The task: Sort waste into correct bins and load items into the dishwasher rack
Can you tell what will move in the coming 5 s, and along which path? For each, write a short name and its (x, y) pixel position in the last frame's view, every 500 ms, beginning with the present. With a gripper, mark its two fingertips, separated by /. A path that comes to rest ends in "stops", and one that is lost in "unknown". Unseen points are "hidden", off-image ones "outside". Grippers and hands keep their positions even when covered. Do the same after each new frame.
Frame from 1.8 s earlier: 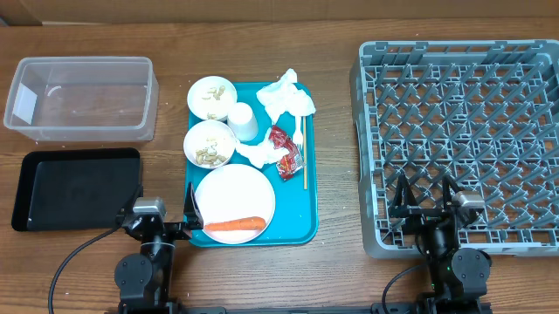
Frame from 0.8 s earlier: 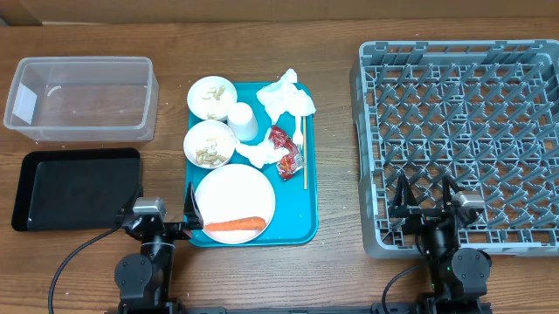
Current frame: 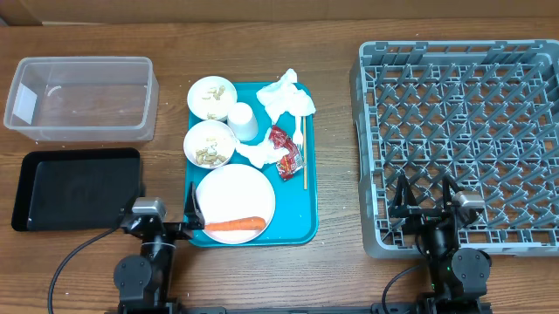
orange carrot: (236, 224) (236, 224) (236, 224) (236, 224) (236, 224) (236, 224) (236, 222) (237, 218) (228, 211) (177, 190) (114, 188)
robot's left gripper: (144, 185)/(191, 183) (190, 183)/(222, 195) (183, 176)/(220, 172) (218, 188)/(251, 166) (228, 217)/(255, 180) (239, 237)/(256, 197) (236, 238)/(247, 199) (241, 225)/(246, 203) (240, 219)/(243, 208) (205, 196)/(210, 186) (86, 187)/(87, 174)

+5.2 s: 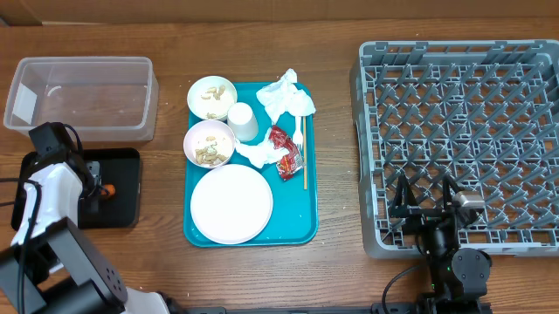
orange carrot: (86, 192) (80, 170) stops
pale pink bowl: (210, 144) (210, 144) (210, 144) (210, 144) (210, 144) (208, 145) (202, 140) (160, 140) (103, 155) (99, 162) (94, 161)
robot's left gripper: (89, 204)/(90, 185) (75, 195)/(84, 150) (193, 146)/(232, 128) (215, 143)/(245, 142) (221, 143)/(235, 144) (226, 148)/(228, 148) (223, 138)/(224, 139) (170, 117)/(170, 117) (107, 144)/(107, 144) (82, 155)/(82, 154) (72, 158)/(72, 157)

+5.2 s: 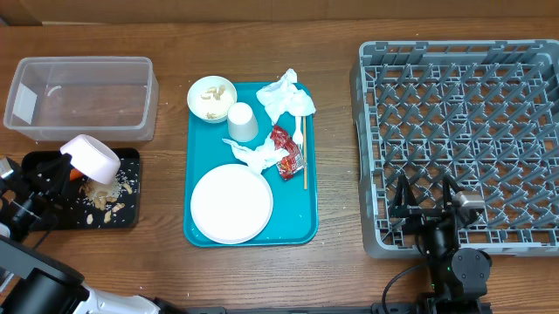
pale pink bowl: (91, 159) (89, 157) (107, 142) (199, 136) (202, 140) (208, 142) stops
robot's left gripper: (71, 156)/(71, 156) (69, 155)/(69, 155) (90, 139)/(90, 139) (212, 132)/(212, 132) (218, 136)/(218, 136) (226, 134)/(230, 134) (200, 97)/(230, 94) (186, 74)/(220, 68) (211, 79)/(243, 72) (232, 92)/(256, 87) (237, 90)/(241, 89)

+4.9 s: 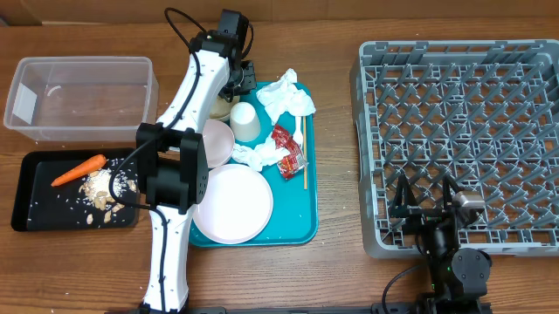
white bowl: (215, 99) (212, 88) (195, 73) (119, 101) (104, 140) (116, 165) (111, 166) (104, 165) (98, 164) (90, 157) (87, 153)
robot's left gripper: (236, 90)/(243, 88) (234, 80)/(234, 80) (215, 59)/(216, 59) (144, 76)/(144, 76) (121, 117)/(121, 117) (117, 146)/(117, 146) (88, 151)/(88, 151) (91, 149)/(91, 149) (79, 155)/(79, 155) (72, 151)/(72, 151) (69, 147)/(68, 147)

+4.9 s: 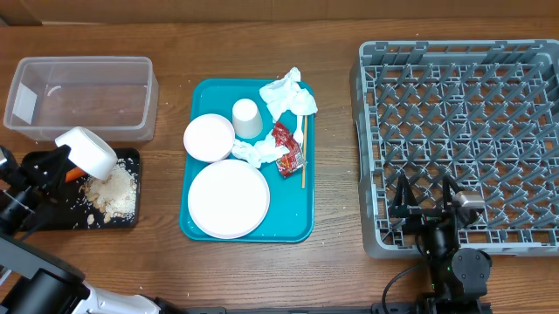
white bowl: (86, 153) (105, 142) (178, 85) (192, 63) (206, 82) (214, 91) (216, 93) hidden hidden (216, 93) (216, 93)
robot's left gripper: (69, 148)/(69, 147) (83, 144)/(83, 144) (187, 81)/(187, 81) (214, 54)/(215, 54) (233, 83)/(233, 83) (221, 92)/(242, 89) (189, 86)/(237, 80) (235, 119)/(277, 115) (215, 132)/(259, 127) (94, 151)/(129, 117) (70, 156)/(100, 117)

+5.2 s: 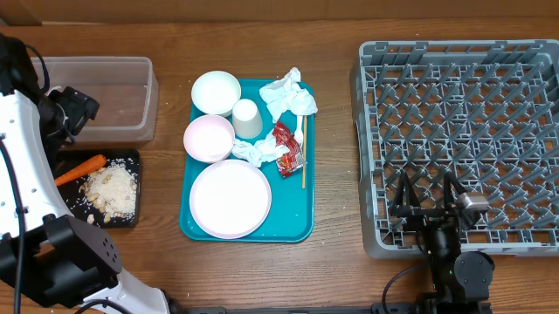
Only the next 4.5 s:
white cup: (247, 118) (247, 118) (247, 118) (247, 118) (247, 118) (247, 118) (278, 103) (438, 54) (524, 87) (526, 112)
robot's right gripper: (402, 174)/(444, 173) (394, 194)/(409, 171) (346, 91)/(384, 70) (240, 84)/(281, 67) (227, 109)/(262, 93) (229, 120)/(260, 108) (242, 105)/(265, 97) (461, 33)/(489, 46) (553, 81)/outside (534, 80)/outside

